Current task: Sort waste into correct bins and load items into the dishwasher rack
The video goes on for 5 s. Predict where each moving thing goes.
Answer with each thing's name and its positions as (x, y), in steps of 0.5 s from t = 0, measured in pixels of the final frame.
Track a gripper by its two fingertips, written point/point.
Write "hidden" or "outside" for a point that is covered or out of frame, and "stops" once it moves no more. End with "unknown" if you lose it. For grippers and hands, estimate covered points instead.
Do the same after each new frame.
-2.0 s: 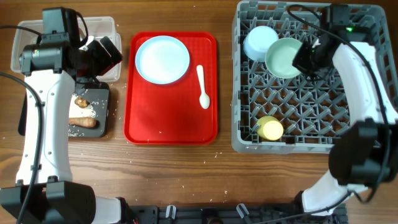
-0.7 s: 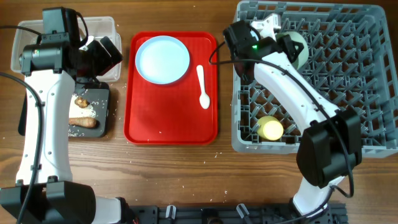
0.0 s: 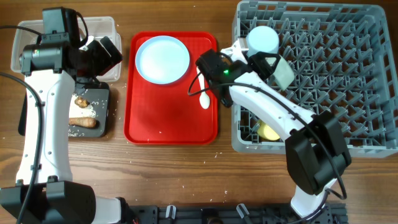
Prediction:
pale green bowl: (280, 72) (276, 78) (271, 85) (267, 90) stops
light blue plate: (162, 60) (162, 60) (162, 60) (163, 65) (188, 78) (271, 37) (289, 48) (297, 45) (318, 37) (309, 46) (299, 45)
robot's right gripper: (268, 66)/(279, 56) (241, 59)/(269, 43) (176, 50)/(190, 50) (185, 71)/(188, 71) (198, 81)/(198, 81) (336, 36)/(337, 36) (340, 41)/(341, 41) (332, 36)/(332, 36) (361, 20)/(361, 20) (342, 27)/(342, 27) (313, 32)/(341, 23)

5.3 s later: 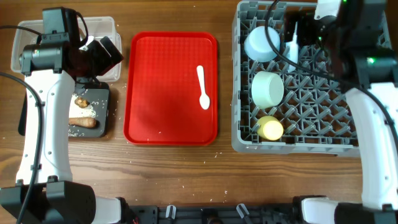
white plastic spoon: (203, 88) (203, 88) (203, 88) (204, 88) (207, 88) hidden hidden (302, 106) hidden (302, 106) (302, 106)
robot's right gripper: (278, 15)/(315, 9) (194, 55)/(219, 50) (198, 98)/(213, 97) (199, 103)/(209, 103) (204, 104)/(204, 104) (224, 73)/(225, 73) (299, 92)/(299, 92) (270, 92)/(289, 111) (267, 103)/(294, 111) (316, 92)/(360, 94) (288, 111)/(322, 108)

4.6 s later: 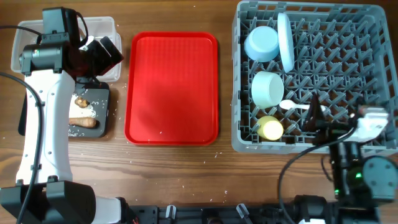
robot's left gripper: (93, 77)/(119, 56) (93, 77)/(119, 56) (93, 77)/(119, 56) (92, 73)/(118, 54) (115, 104)/(140, 98) (111, 119)/(138, 116) (107, 119)/(137, 118) stops
robot's right gripper: (312, 96)/(354, 97) (285, 112)/(319, 108) (280, 115)/(313, 112) stops

